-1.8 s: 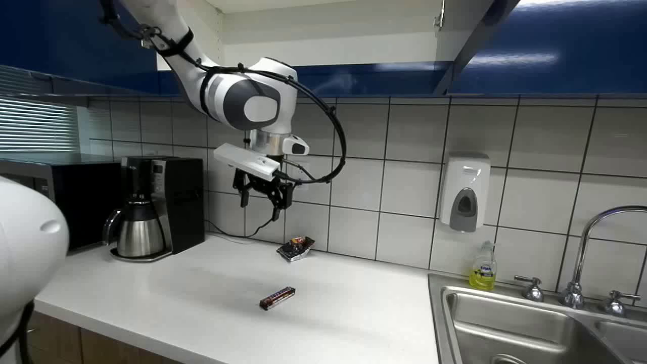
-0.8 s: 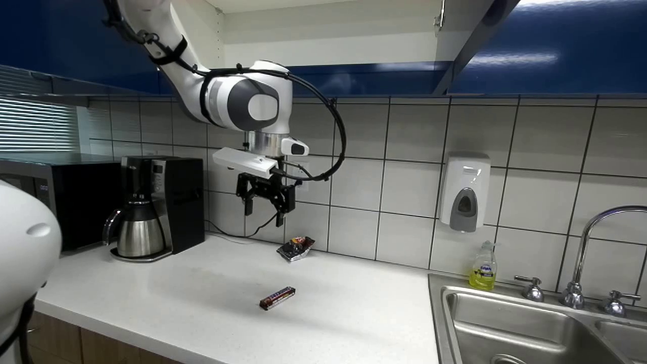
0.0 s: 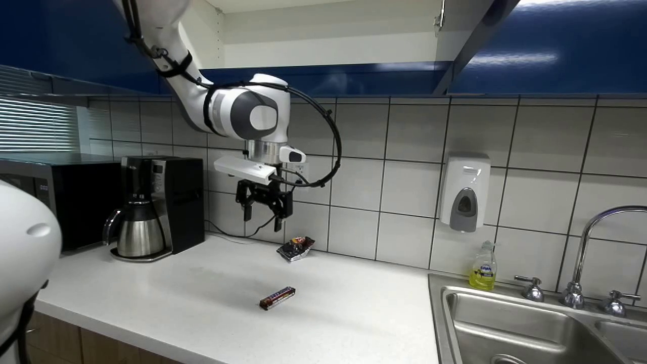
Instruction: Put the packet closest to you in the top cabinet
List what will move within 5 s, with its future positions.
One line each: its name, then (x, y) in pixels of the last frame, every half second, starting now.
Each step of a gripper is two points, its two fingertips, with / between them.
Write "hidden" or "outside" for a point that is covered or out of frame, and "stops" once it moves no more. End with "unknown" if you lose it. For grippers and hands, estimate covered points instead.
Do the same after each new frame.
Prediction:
brown candy bar: (277, 297) (277, 297) (277, 297) (277, 297) (277, 297) (277, 297) (277, 297) (277, 297) (276, 293) (274, 286) (272, 278)
gripper: (277, 230)/(248, 221) (272, 239)/(245, 231) (277, 254)/(252, 246) (283, 272)/(260, 263) (284, 288)/(262, 278) (286, 295)/(265, 285) (287, 300)/(266, 289) (285, 302)/(270, 294) (281, 302)/(273, 298) (282, 297)/(274, 293) (278, 282)/(269, 279)

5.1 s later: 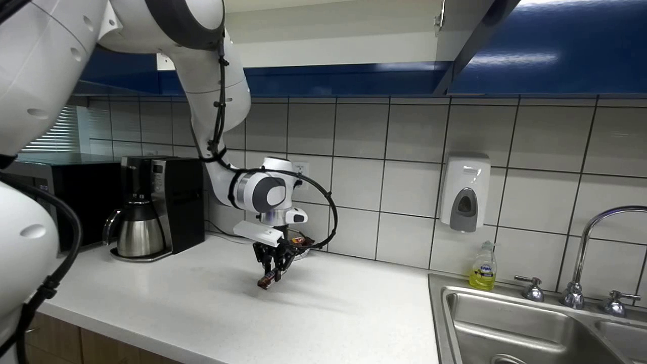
brown candy bar: (272, 276) (263, 278) (255, 279) (243, 278) (238, 261) (239, 226) (241, 183) (239, 139) (236, 96) (231, 62) (234, 34)
gripper: (277, 280)/(268, 277) (274, 277)/(264, 275) (263, 281)/(252, 279) (251, 283)/(239, 281) (245, 267)/(233, 265) (253, 226)/(241, 224) (253, 183)/(240, 182) (251, 139)/(238, 138) (247, 95)/(233, 94) (241, 62)/(226, 61) (245, 36)/(231, 35)

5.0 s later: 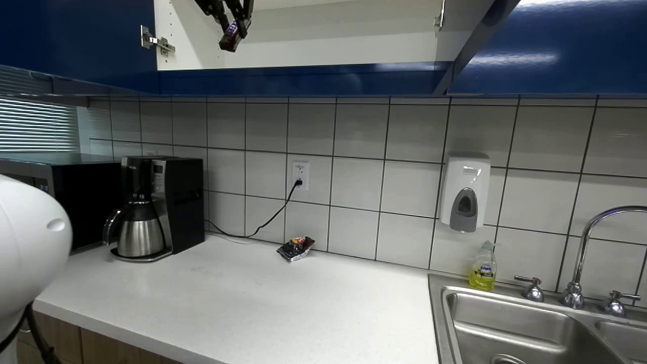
brown candy bar: (234, 34) (248, 25) (258, 36) (269, 46) (274, 52) (276, 53) (276, 53) (278, 57) (276, 64) stops
gripper: (245, 36)/(231, 35) (258, 26)/(245, 25) (269, 36)/(258, 35) (277, 48)/(266, 47) (281, 54)/(271, 53) (283, 54)/(273, 53) (285, 55)/(275, 54) (287, 57)/(275, 56) (295, 58)/(270, 56) stops

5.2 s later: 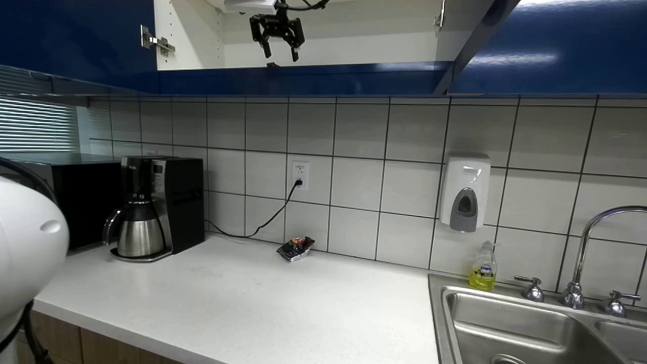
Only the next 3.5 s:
gripper: (296, 60)/(270, 58) (293, 49)/(266, 46) (286, 39)/(257, 37) (276, 49)/(244, 46) (270, 74)/(238, 71) (263, 109)/(230, 105) (255, 150)/(221, 146) (246, 183)/(210, 179)

